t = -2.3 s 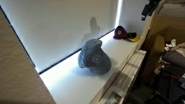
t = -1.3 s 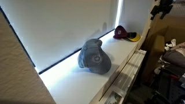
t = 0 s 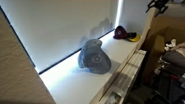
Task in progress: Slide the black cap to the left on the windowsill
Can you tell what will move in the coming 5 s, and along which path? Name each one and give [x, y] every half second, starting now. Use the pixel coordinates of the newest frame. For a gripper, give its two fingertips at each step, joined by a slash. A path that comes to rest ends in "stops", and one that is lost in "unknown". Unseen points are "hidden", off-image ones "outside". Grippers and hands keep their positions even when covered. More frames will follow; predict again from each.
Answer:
gripper: [155, 17]/[146, 13] [147, 26]/[139, 24] [149, 27]/[141, 26] [148, 33]/[140, 33] [144, 35]/[136, 33] [144, 35]/[136, 34] [143, 36]/[135, 35] [140, 35]/[134, 33] [142, 36]/[135, 35] [142, 36]/[135, 35] [140, 35]/[133, 34]

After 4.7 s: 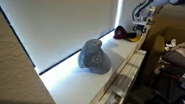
black cap with yellow brim: [133, 37] [133, 37] [133, 37] [133, 37] [134, 37] [134, 37] [134, 37] [137, 36] stops
gripper: [141, 36]/[134, 34] [140, 35]/[133, 34] [141, 38]/[134, 37] [137, 38]/[131, 36] [138, 39]/[133, 36] [139, 40]/[133, 37] [139, 40]/[133, 38] [144, 39]/[138, 37] [146, 38]/[140, 36] [144, 39]/[140, 38] [137, 40]/[135, 39]

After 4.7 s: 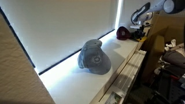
black cap with yellow brim: [139, 37] [138, 37] [136, 37] [135, 37] [133, 37] [134, 37] [138, 37] [137, 37] [132, 38] [129, 39] [125, 42]
maroon cap: [123, 34] [123, 33] [122, 33] [121, 33] [119, 32] [120, 32] [121, 32] [120, 32] [117, 32] [115, 33] [111, 34]
gripper: [141, 40]/[137, 39] [135, 40]/[134, 40] [134, 40]/[134, 40] [133, 40]/[131, 40] [128, 37]/[125, 35] [129, 38]/[126, 35] [142, 37]/[140, 34] [139, 38]/[136, 36] [131, 41]/[126, 39] [131, 42]/[124, 41] [126, 44]/[118, 45]

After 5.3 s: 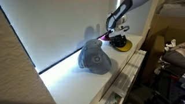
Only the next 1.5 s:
black cap with yellow brim: [122, 45] [121, 45] [117, 47] [115, 50]
gripper: [124, 45]/[116, 47] [124, 44]/[117, 48] [121, 48]/[114, 51] [118, 53]/[110, 54]

